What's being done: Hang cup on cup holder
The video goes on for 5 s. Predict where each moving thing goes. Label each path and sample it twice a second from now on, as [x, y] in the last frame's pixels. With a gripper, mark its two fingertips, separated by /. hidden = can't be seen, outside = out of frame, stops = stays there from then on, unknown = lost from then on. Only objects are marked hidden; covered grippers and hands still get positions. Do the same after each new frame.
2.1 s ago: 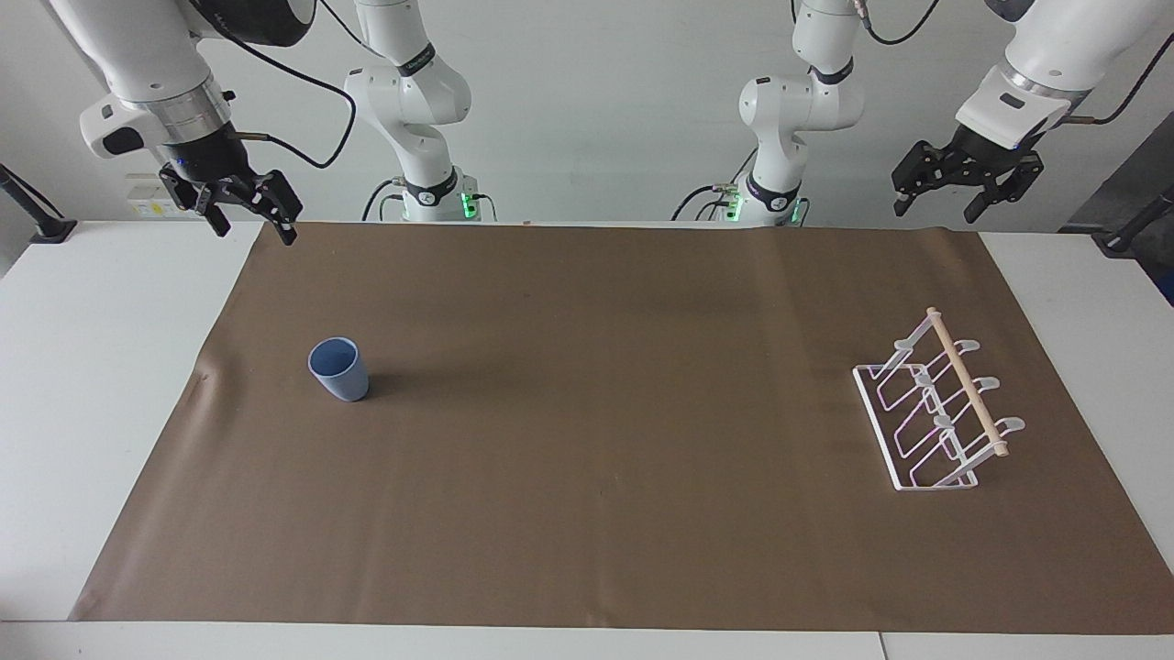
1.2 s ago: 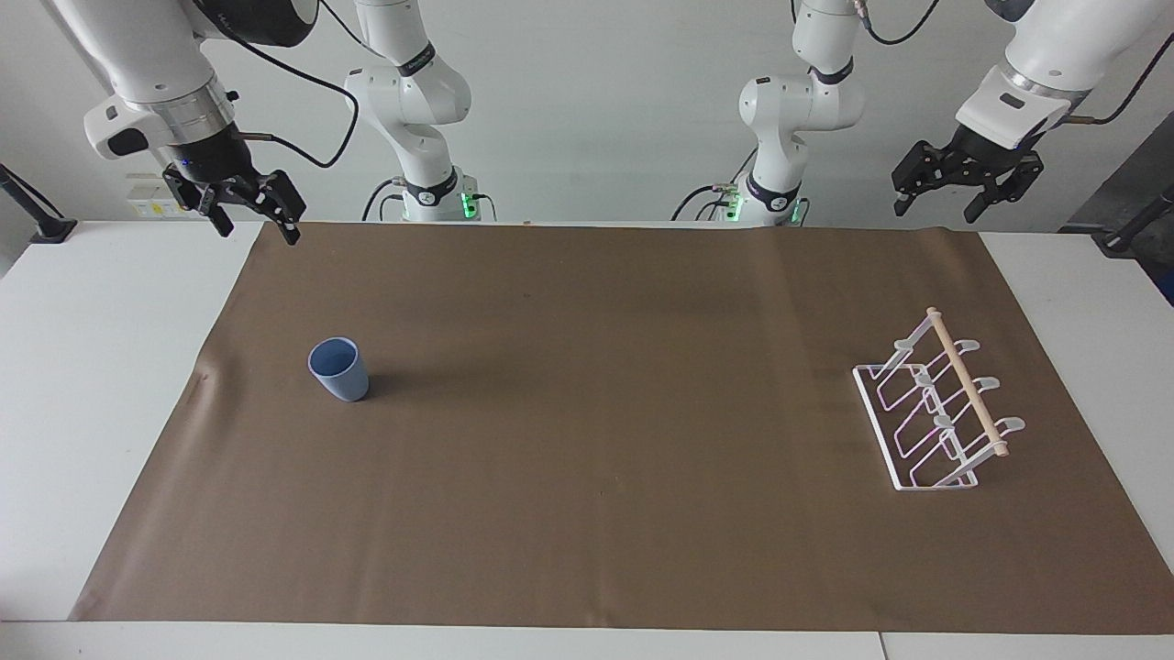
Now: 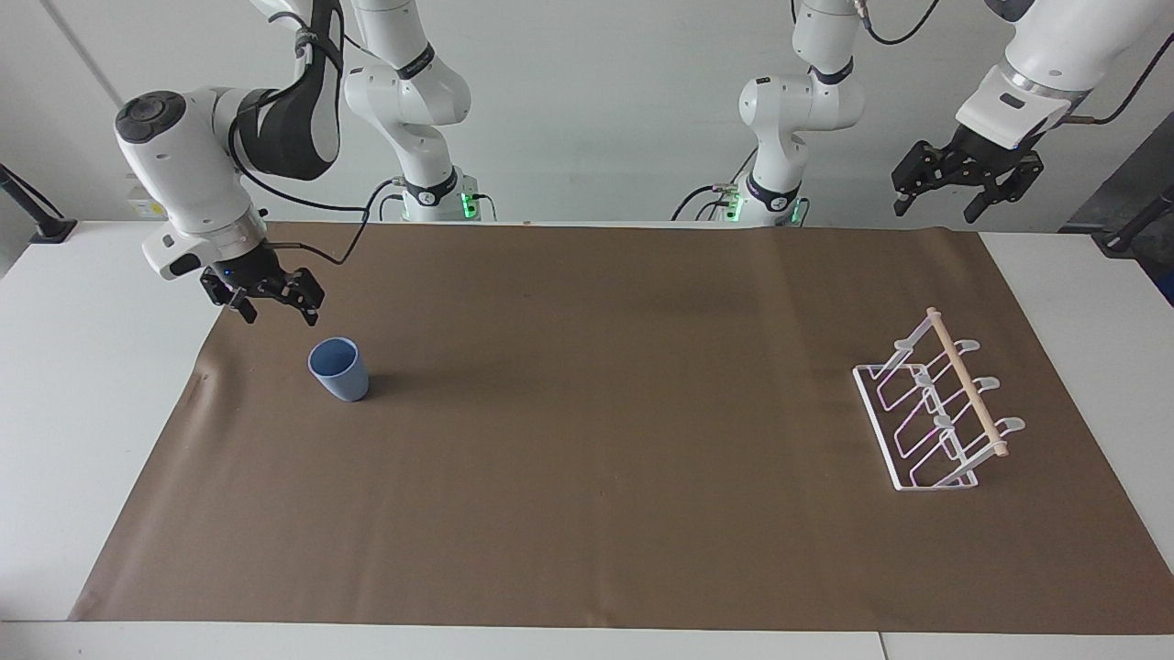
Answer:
blue cup: [339, 368] [339, 368] [339, 368] [339, 368] [339, 368] [339, 368] [343, 367] [349, 364] [372, 344] [418, 315] [458, 288]
robot's left gripper: [903, 211]/[968, 217] [903, 211]/[968, 217] [902, 211]/[968, 217] [903, 211]/[968, 216] [903, 211]/[969, 216] [906, 204]/[972, 209] [906, 203]/[972, 208] [904, 204]/[970, 210] [888, 207]/[950, 209] [824, 204]/[877, 204] [749, 199]/[783, 186]
robot's right gripper: [256, 318]/[313, 320] [275, 351]/[329, 351] [286, 369]/[337, 368] [291, 371]/[341, 370] [288, 370]/[338, 369] [301, 373]/[332, 373] [317, 374]/[320, 374] [321, 372]/[324, 372] [344, 346]/[347, 346] [392, 320]/[395, 319] [433, 299]/[435, 297]

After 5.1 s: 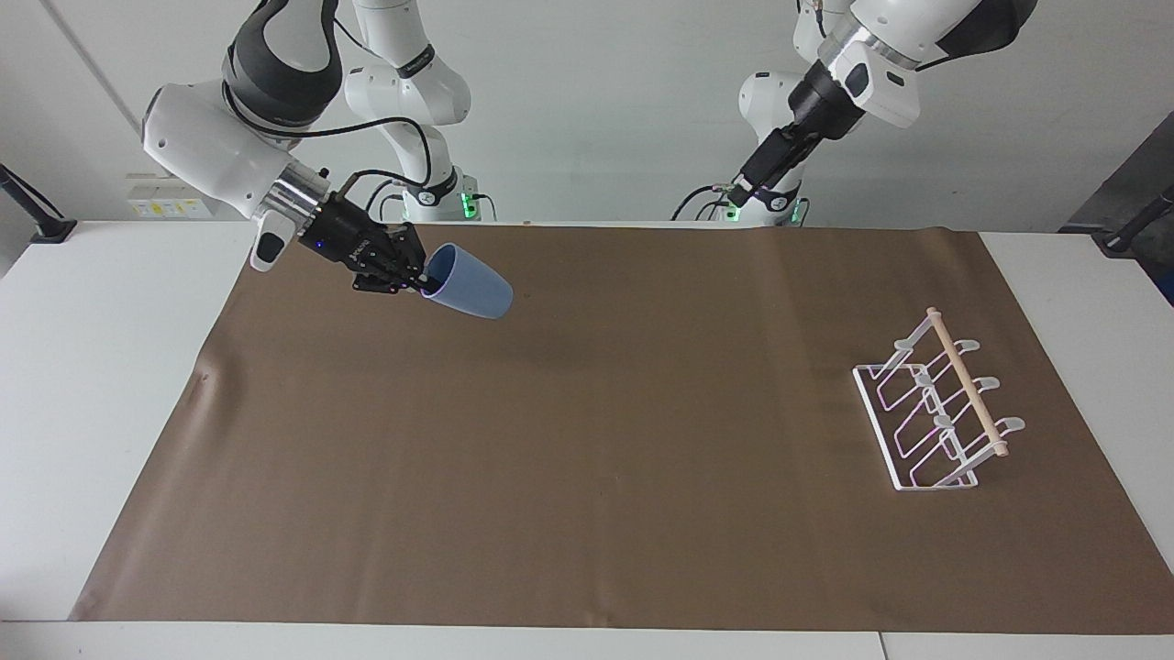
blue cup: [466, 282] [507, 240] [546, 200] [572, 182] [591, 174] stops
robot's left gripper: [736, 201]/[763, 185] [684, 197]/[689, 166] [658, 191]/[655, 153] [640, 180]/[634, 138] [647, 188]/[636, 147] [653, 197]/[637, 156] [644, 203]/[629, 163] [623, 199]/[608, 162] [619, 207]/[603, 169] [618, 204]/[602, 168] [609, 197]/[594, 161]
robot's right gripper: [440, 294]/[442, 292] [481, 259]/[482, 257] [520, 219]/[521, 216] [555, 205]/[555, 202] [570, 200]/[570, 197] stops

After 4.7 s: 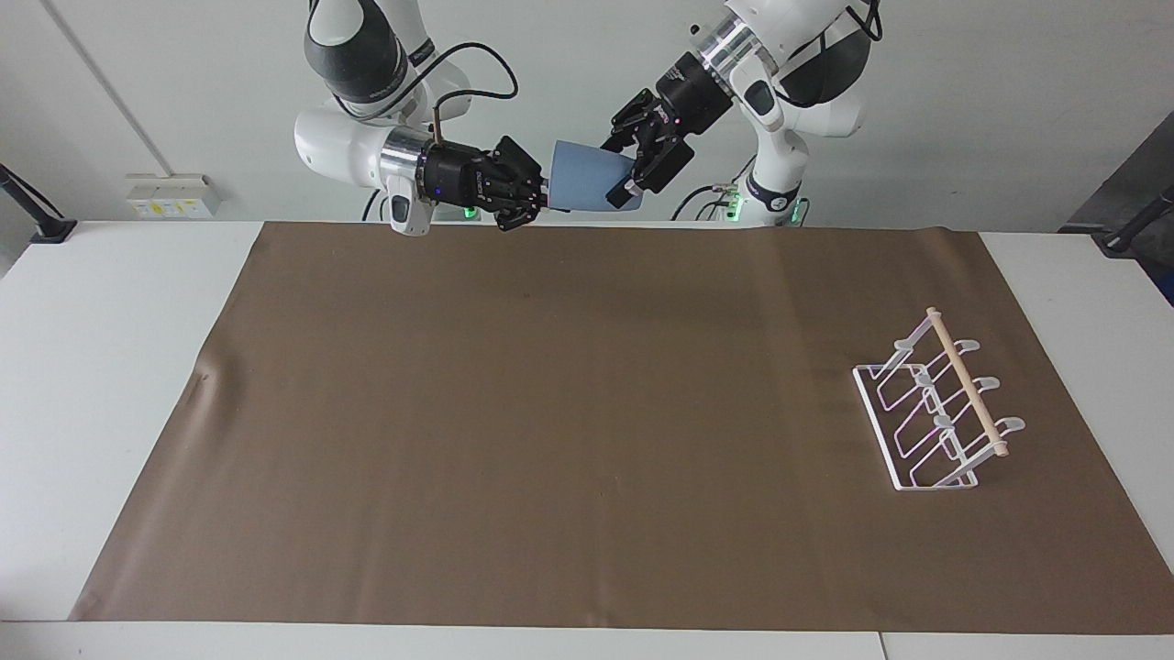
blue cup: [596, 178] [594, 178] [589, 185] [589, 185] [589, 185] [591, 190] [598, 202] [611, 216] [632, 230] [666, 251] [714, 272]
robot's left gripper: [613, 200]/[598, 164] [607, 197]/[592, 166] [607, 196]/[589, 166] [608, 196]/[589, 166] [608, 197]/[589, 167] [608, 200]/[589, 170] [612, 216]/[596, 187] [625, 228]/[614, 202] [643, 239]/[639, 219] [670, 254]/[674, 240] [712, 273]/[727, 264]
robot's right gripper: [574, 203]/[574, 200] [572, 203]/[573, 200] [570, 209]/[571, 192] [565, 220]/[566, 179] [530, 223]/[531, 177] [474, 227]/[475, 170] [436, 244]/[457, 198] [395, 275]/[437, 249] [335, 293]/[394, 281] [291, 274]/[356, 272] [260, 240]/[328, 241]

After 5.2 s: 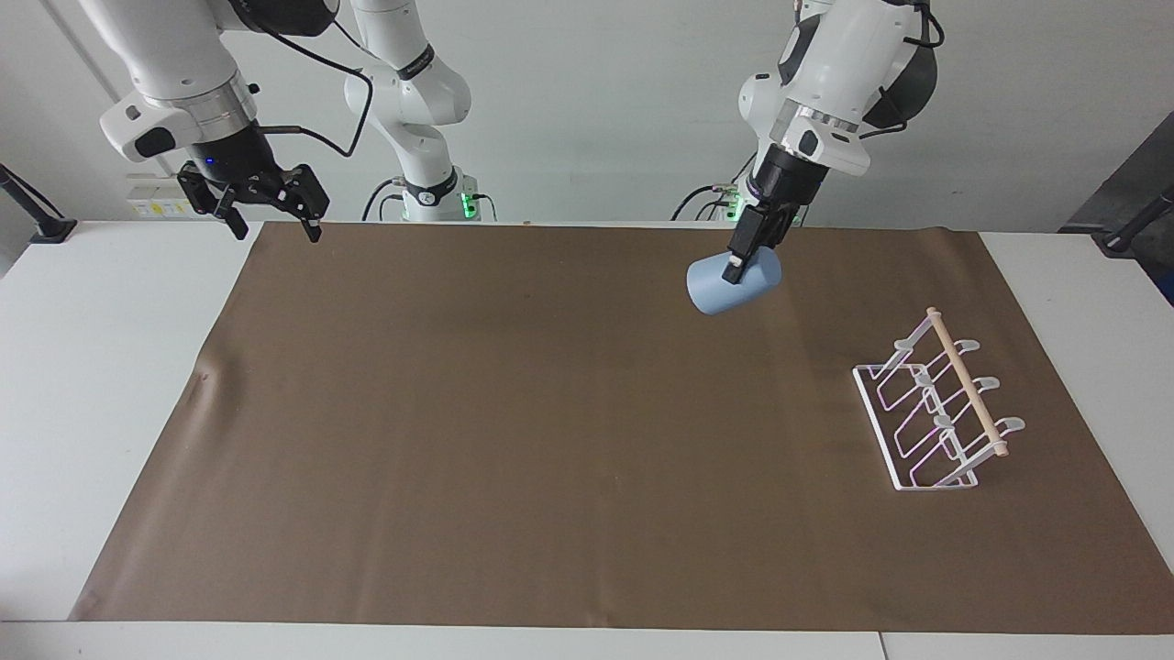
blue cup: [734, 280] [795, 297] [860, 309] [914, 339] [941, 378] [958, 401] [973, 414] [971, 419] [959, 421] [951, 422] [945, 422]
robot's left gripper: [731, 281]/[750, 272] [785, 294]/[814, 289] [848, 305]/[882, 302] [909, 334]/[945, 330] [935, 378]/[976, 370] [963, 410]/[1004, 401] [972, 417]/[1014, 408] [958, 420]/[999, 411] [948, 422]/[988, 414] [942, 422]/[981, 414] [935, 422]/[974, 413]
robot's right gripper: [246, 235]/[314, 237] [240, 234]/[306, 237] [236, 222]/[301, 226] [238, 223]/[303, 227] [239, 223]/[304, 227] [237, 223]/[301, 227] [239, 223]/[304, 227] [237, 221]/[302, 225] [232, 208]/[297, 212] stops

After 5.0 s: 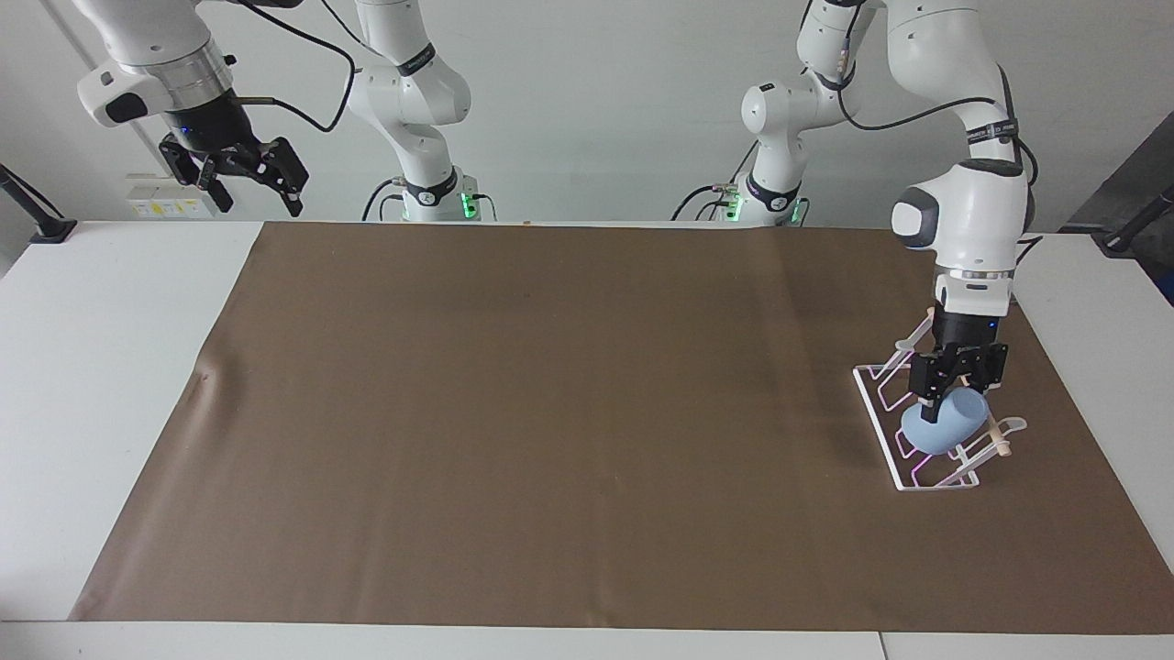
blue cup: [945, 422] [942, 422] [940, 421] [939, 420] [935, 423] [924, 435] stops
robot's left gripper: [935, 422]/[973, 413] [931, 421]/[970, 413] [929, 420]/[970, 413] [929, 420]/[969, 413] [929, 420]/[969, 413] [923, 417]/[973, 409] [922, 417]/[972, 409] [910, 408]/[962, 400] [885, 364]/[943, 359] [865, 317]/[928, 315] [864, 264]/[931, 266]

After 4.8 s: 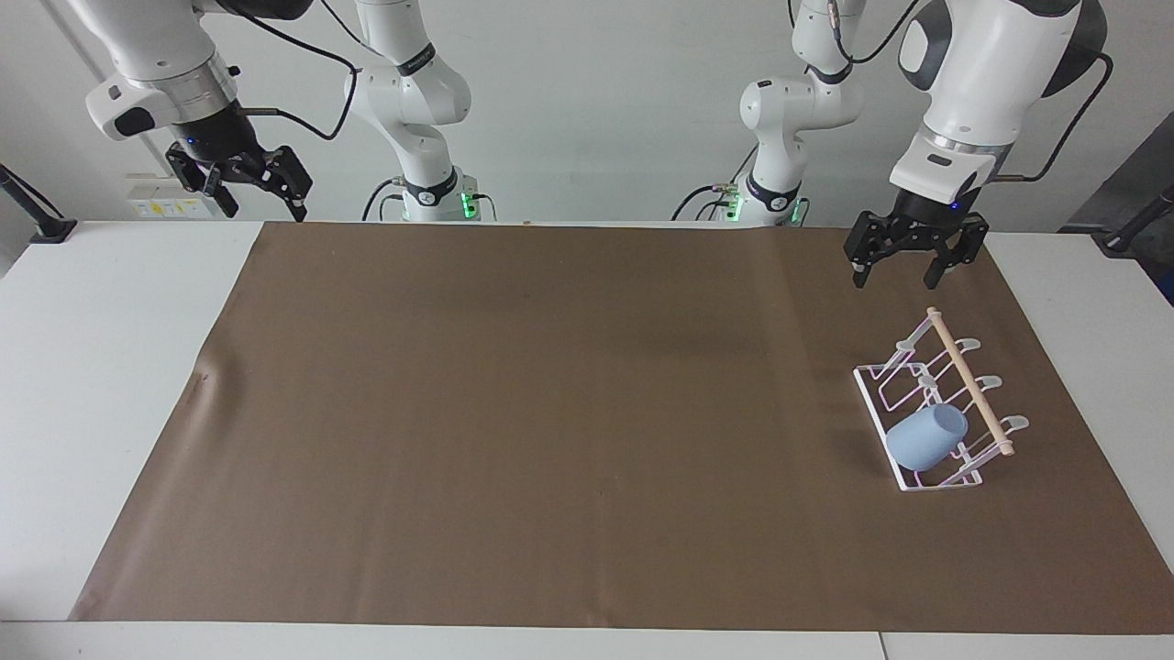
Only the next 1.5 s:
robot's left gripper: [862, 285]/[928, 286] [869, 237]/[936, 239] [873, 214]/[940, 217] [874, 206]/[943, 213]

